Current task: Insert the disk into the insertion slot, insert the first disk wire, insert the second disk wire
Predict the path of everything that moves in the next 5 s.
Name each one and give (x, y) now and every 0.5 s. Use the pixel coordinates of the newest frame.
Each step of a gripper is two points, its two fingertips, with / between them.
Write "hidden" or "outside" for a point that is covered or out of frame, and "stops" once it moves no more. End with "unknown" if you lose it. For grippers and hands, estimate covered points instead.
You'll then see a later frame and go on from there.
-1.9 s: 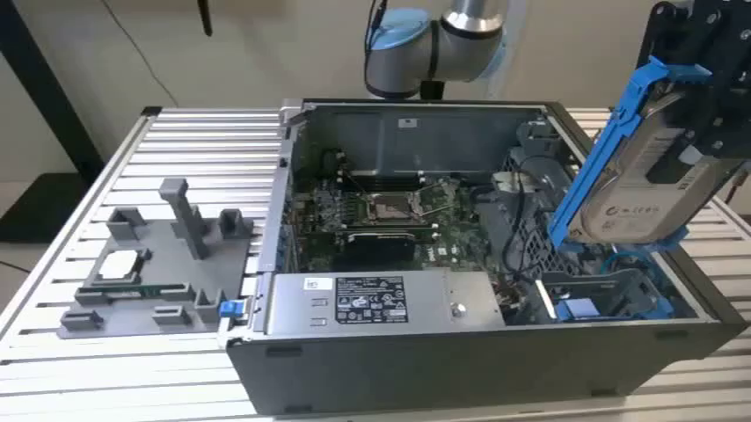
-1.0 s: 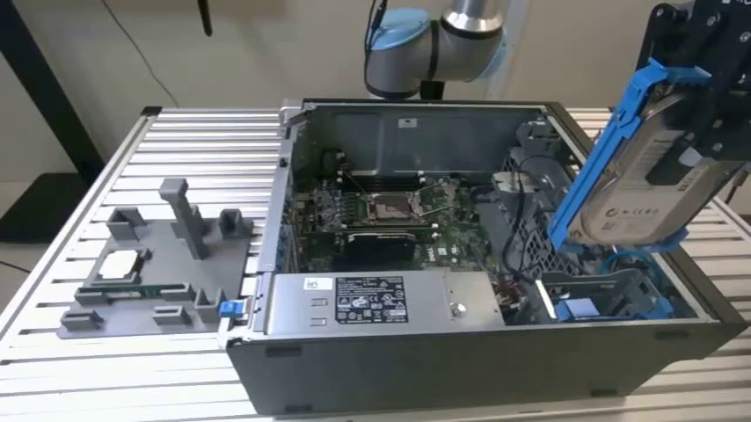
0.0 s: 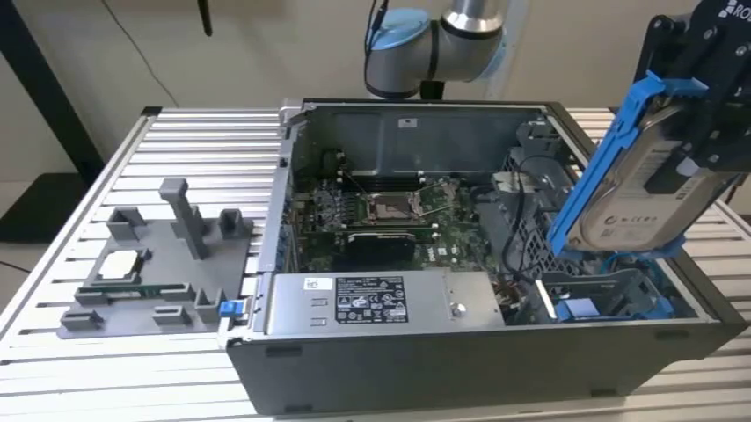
hard disk in blue caddy: (657, 173) (656, 176) (654, 179) (653, 181) (652, 182) (651, 184) (650, 187) (648, 192) (645, 197) (651, 201) (656, 204)
gripper: (640, 191)/(640, 191) (639, 194)/(639, 194) (638, 195)/(638, 195) (638, 196)/(638, 196) (637, 197)/(637, 197) (636, 199)/(636, 199) (634, 202)/(634, 202) (631, 206)/(631, 206) (630, 210)/(630, 210) (636, 213)/(636, 213) (640, 215)/(640, 215)

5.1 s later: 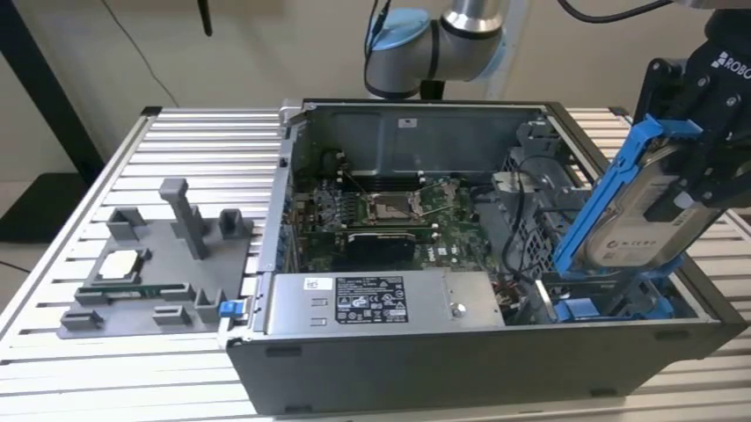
hard disk in blue caddy: (657, 205) (661, 207) (663, 208) (664, 210) (664, 210) (663, 212) (662, 215) (660, 219) (657, 222) (654, 225) (650, 228)
gripper: (641, 216)/(641, 216) (644, 217)/(644, 217) (646, 218)/(646, 218) (647, 219)/(647, 219) (647, 219)/(647, 219) (646, 220)/(646, 220) (645, 223)/(645, 223) (642, 227)/(642, 227) (640, 230)/(640, 230) (638, 232)/(638, 232) (633, 236)/(633, 236)

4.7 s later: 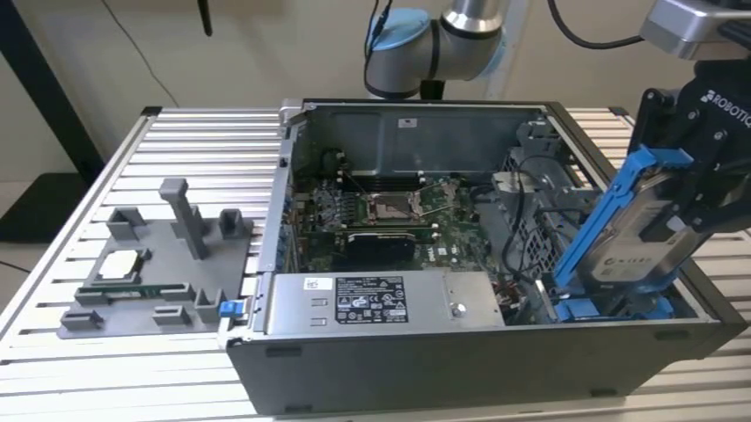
hard disk in blue caddy: (652, 226) (648, 229) (643, 232) (639, 236) (636, 238) (633, 242) (627, 249) (624, 254) (602, 284) (586, 307) (585, 310)
gripper: (636, 234)/(636, 234) (631, 237)/(631, 237) (627, 241)/(627, 241) (624, 242)/(624, 242) (621, 243)/(621, 243) (618, 247)/(618, 247) (614, 253)/(614, 253) (611, 257)/(611, 257) (605, 240)/(624, 269) (596, 215)/(644, 285) (600, 209)/(649, 279)

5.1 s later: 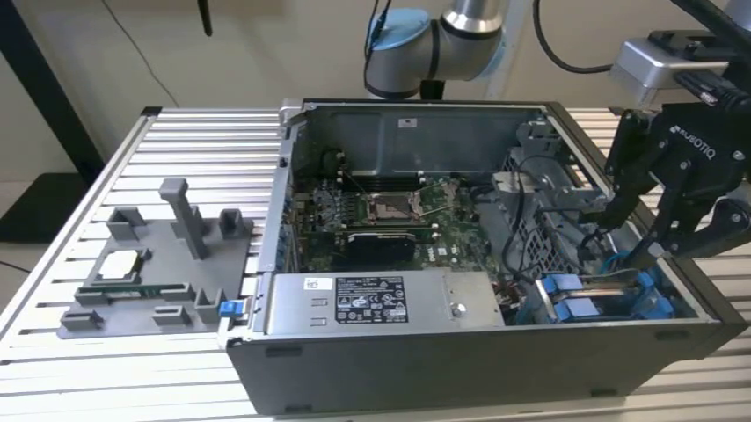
gripper: (601, 207)/(651, 278) (607, 198)/(659, 268) (609, 195)/(662, 265) (609, 195)/(662, 265) (609, 194)/(662, 265) (607, 191)/(659, 261) (602, 186)/(652, 253) (598, 181)/(646, 246) (591, 176)/(638, 240) (585, 172)/(630, 234) (582, 175)/(626, 237)

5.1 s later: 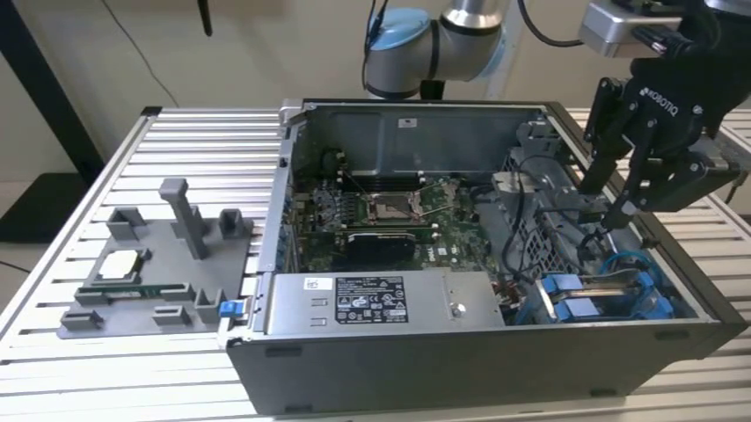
gripper: (582, 176)/(625, 238) (580, 182)/(622, 244) (578, 187)/(619, 248) (578, 187)/(619, 249) (577, 188)/(618, 249) (576, 189)/(617, 251) (574, 190)/(614, 251) (577, 182)/(619, 244) (576, 184)/(618, 246) (576, 184)/(617, 246) (571, 183)/(611, 245)

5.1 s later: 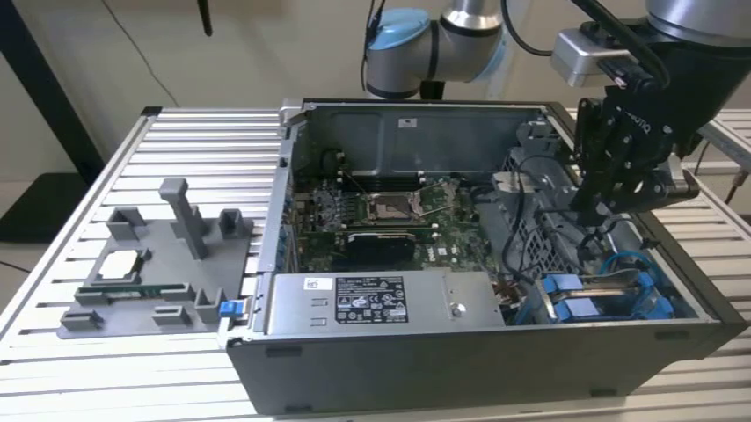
gripper: (570, 183)/(610, 245) (566, 180)/(605, 243) (566, 179)/(606, 242) (567, 179)/(608, 241) (568, 179)/(611, 241) (570, 179)/(614, 241) (572, 179)/(616, 241) (572, 181)/(617, 244) (579, 197)/(605, 233) (588, 219)/(588, 219) (588, 219)/(588, 219)

